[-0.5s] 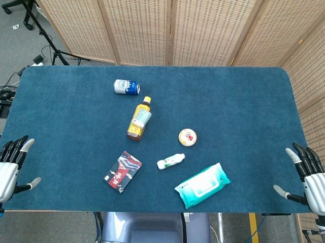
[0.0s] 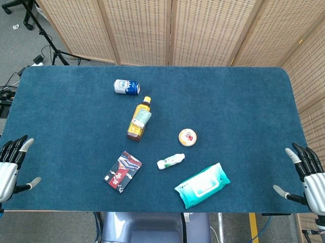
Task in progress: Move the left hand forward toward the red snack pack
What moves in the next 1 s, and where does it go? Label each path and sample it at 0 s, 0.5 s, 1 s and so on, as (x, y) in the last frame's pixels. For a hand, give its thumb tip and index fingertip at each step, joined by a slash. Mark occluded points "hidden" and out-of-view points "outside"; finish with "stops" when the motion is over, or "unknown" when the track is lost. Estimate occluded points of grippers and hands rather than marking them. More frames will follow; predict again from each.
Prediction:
left robot hand: (41, 178)/(33, 139) (38, 159)/(35, 129) (71, 141)/(76, 118)

